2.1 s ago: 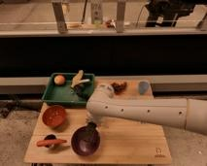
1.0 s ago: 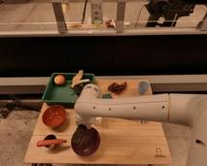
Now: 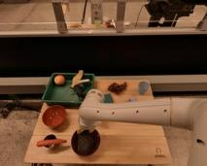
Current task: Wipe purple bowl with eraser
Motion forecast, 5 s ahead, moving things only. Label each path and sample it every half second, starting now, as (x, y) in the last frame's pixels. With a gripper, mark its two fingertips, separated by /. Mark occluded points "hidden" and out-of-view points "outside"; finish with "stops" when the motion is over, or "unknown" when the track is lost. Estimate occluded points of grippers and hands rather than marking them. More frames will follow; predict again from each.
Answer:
black eraser: (83, 141) (87, 143) (88, 139) (87, 137) (87, 138) (87, 139) (93, 137) (88, 139) (82, 142) (85, 145) (91, 141)
robot's right gripper: (86, 131)/(84, 131) (89, 132)/(87, 132) (89, 126)/(88, 127) (86, 125)/(84, 125) (81, 131)/(79, 131) (86, 130)/(85, 130) (94, 126)/(92, 126) (87, 125)/(85, 125) (81, 129)/(79, 129) (85, 134)/(83, 135) (93, 131)/(91, 131)

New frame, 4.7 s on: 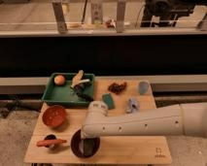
black eraser: (89, 145) (92, 139) (87, 136) (81, 142) (83, 145) (89, 141) (86, 135) (77, 136) (77, 146) (87, 144) (84, 141)
robot's right gripper: (89, 135)/(88, 135) (93, 127)/(92, 127) (88, 123)/(86, 124) (79, 131)/(78, 132) (83, 134)/(82, 134) (92, 129)/(90, 130) (86, 123)/(85, 123) (78, 125)/(76, 125) (77, 133)/(76, 134) (87, 133)/(85, 133) (91, 126)/(90, 126)

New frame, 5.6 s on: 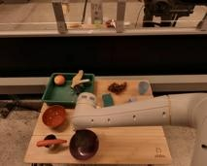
black eraser: (81, 138) (77, 145) (83, 149) (83, 145) (83, 141) (81, 139) (82, 144) (82, 148) stops
robot's right gripper: (81, 126)/(79, 127) (79, 136)/(77, 136) (84, 137)/(82, 138) (88, 129)/(87, 129) (88, 124)/(86, 125) (81, 128)/(79, 128) (80, 135)/(78, 135) (81, 138)/(79, 138) stops

